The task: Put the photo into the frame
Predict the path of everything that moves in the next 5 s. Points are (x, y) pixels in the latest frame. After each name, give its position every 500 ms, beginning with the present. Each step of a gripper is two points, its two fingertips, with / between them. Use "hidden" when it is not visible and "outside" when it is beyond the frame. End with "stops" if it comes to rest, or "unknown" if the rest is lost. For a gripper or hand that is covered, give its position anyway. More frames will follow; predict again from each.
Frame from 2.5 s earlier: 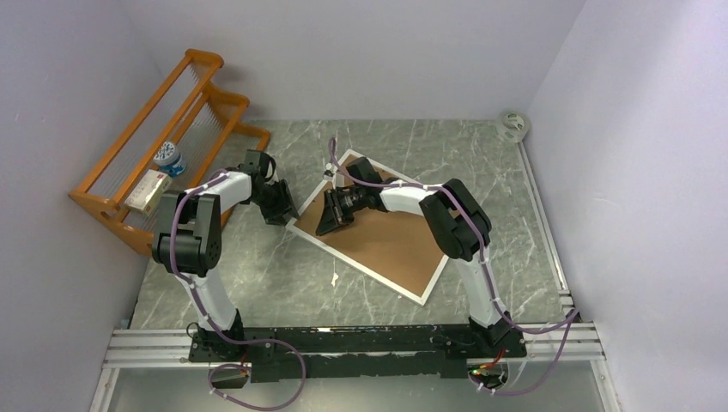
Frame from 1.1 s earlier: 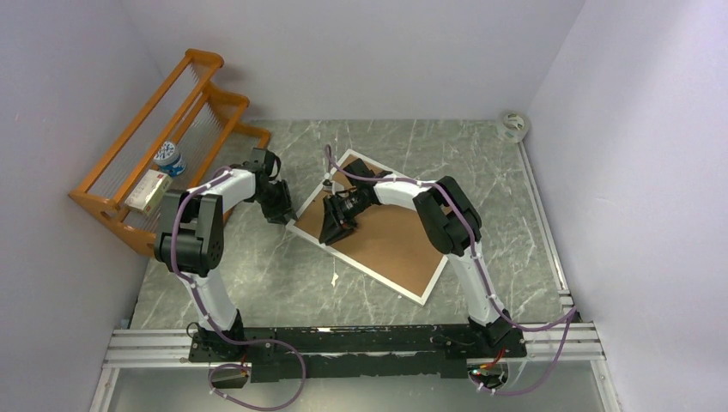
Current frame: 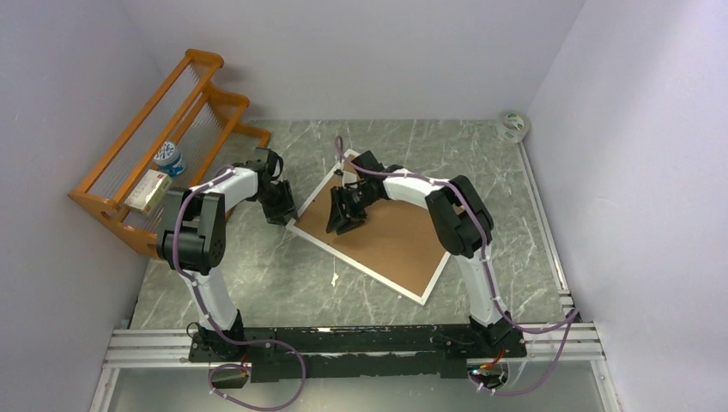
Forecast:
white picture frame with brown backing: (382, 222) (382, 222) (383, 222) (384, 221) (378, 226) (365, 237) stops
robot's left gripper: (287, 225)/(298, 220) (274, 231)/(297, 222) (294, 240)/(313, 231) (301, 226)/(319, 217) (308, 190)/(323, 181) (298, 197)/(315, 187) (304, 225)/(310, 221) (308, 228)/(308, 228) stops
robot's right gripper: (328, 231)/(338, 232) (386, 175)/(399, 178) (408, 171)/(423, 177) (413, 179)/(427, 186) (415, 201)/(428, 208) (397, 196)/(416, 203) (331, 210)/(334, 212) (303, 223)/(305, 224) (308, 234)/(310, 235) (310, 236)/(312, 238) (308, 235)/(316, 239)

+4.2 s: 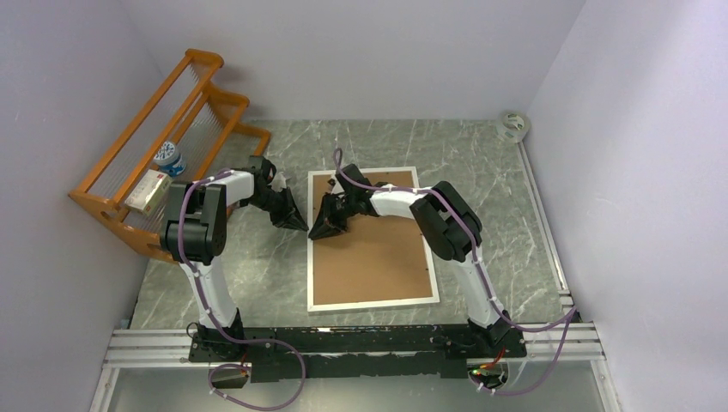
robot's left gripper: (308, 229)/(308, 229) (307, 229)/(307, 229) (307, 230)/(307, 230) (304, 235)/(309, 231) (306, 248)/(311, 244) (306, 250)/(309, 248) (306, 250)/(308, 249) (306, 250)/(308, 249) (305, 250)/(307, 249) (300, 249)/(314, 239) (302, 228)/(318, 217)
robot's right gripper: (309, 236)/(312, 238) (311, 236)/(314, 238) (309, 233)/(319, 239) (318, 238)/(325, 240) (306, 274)/(307, 274) (305, 275)/(308, 275) (305, 273)/(309, 274) (307, 274)/(312, 275) (313, 272)/(318, 273) (364, 209)/(377, 213) (415, 213)/(437, 224)

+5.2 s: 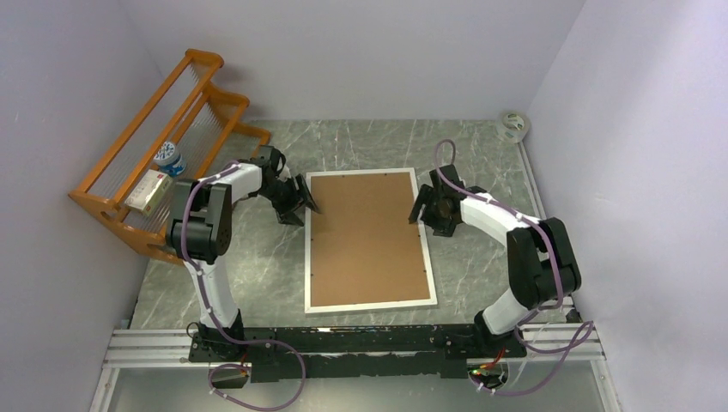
white picture frame with brown backing: (365, 239) (365, 229) (362, 223) (359, 221) stops
robot's left gripper: (304, 224)/(320, 212) (314, 206)/(327, 195) (325, 176)/(338, 167) (293, 177)/(312, 169) (268, 214)/(279, 208) (275, 239)/(285, 233) (276, 240)/(283, 236) (272, 249)/(281, 244) stops
robot's right gripper: (412, 221)/(434, 232) (405, 228)/(426, 238) (385, 246)/(402, 255) (394, 231)/(410, 237) (313, 233)/(317, 232) (292, 250)/(296, 250) (293, 256)/(296, 256) (294, 254)/(298, 255) (293, 253)/(299, 255) (293, 253)/(300, 255) (303, 242)/(310, 244)

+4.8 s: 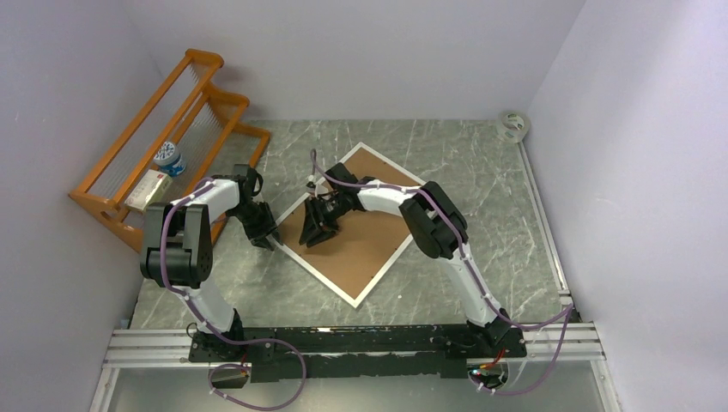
robot's right gripper: (302, 244)/(309, 246) (313, 242)/(321, 242) (320, 268)/(321, 267) (324, 279)/(326, 279) (326, 281)/(328, 281) (325, 279)/(331, 279) (327, 275)/(333, 276) (329, 264)/(337, 265) (334, 252)/(342, 251) (332, 266)/(332, 266) (333, 271)/(334, 270)

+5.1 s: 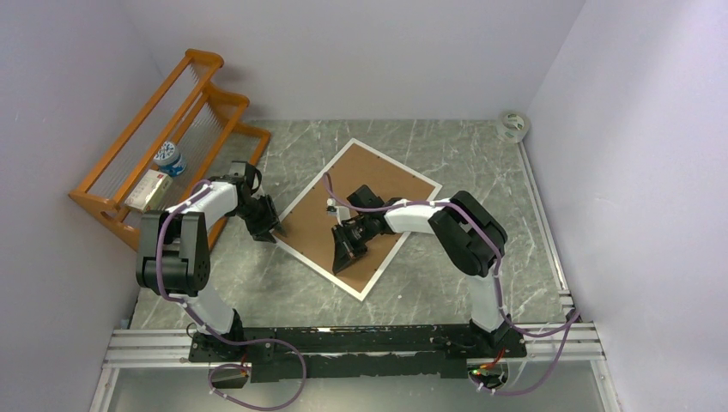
robot's left gripper: (276, 240)/(285, 235) (276, 240)/(285, 235) (275, 241)/(284, 236) (275, 241)/(284, 236) (275, 241)/(284, 236) (274, 241)/(283, 236) (272, 244)/(281, 239) (273, 244)/(282, 239) (266, 213)/(285, 204) (275, 208)/(295, 201) (285, 215)/(297, 210)
robot's right gripper: (333, 271)/(334, 271) (333, 271)/(334, 270) (333, 271)/(333, 270) (333, 274)/(333, 274) (330, 275)/(334, 274) (330, 275)/(335, 274) (332, 273)/(336, 272) (336, 267)/(340, 265) (363, 219)/(374, 216) (408, 213)/(430, 220) (405, 217)/(423, 225)

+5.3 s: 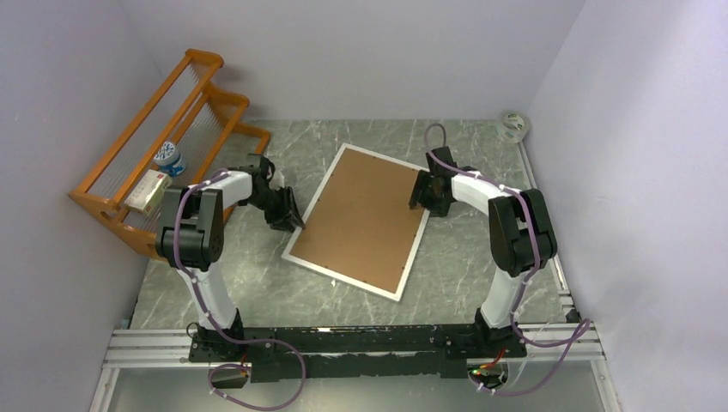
white picture frame with brown backing: (365, 217) (383, 221) (383, 221) (383, 221) (383, 221) (382, 221) (385, 221) (388, 221) (388, 221) stops
robot's left gripper: (297, 231)/(305, 227) (315, 254)/(327, 250) (285, 241)/(301, 235) (275, 254)/(290, 245) (275, 253)/(290, 244) (276, 253)/(291, 243) (275, 253)/(291, 244) (280, 255)/(295, 246) (294, 255)/(307, 245) (306, 261)/(318, 250) (320, 261)/(331, 251)
robot's right gripper: (411, 207)/(429, 214) (424, 191)/(444, 197) (357, 206)/(378, 208) (325, 227)/(344, 226) (335, 230)/(345, 229) (325, 228)/(345, 224) (319, 232)/(340, 226) (332, 234)/(337, 233) (333, 234)/(338, 234) (334, 234)/(338, 234) (339, 231)/(343, 231)

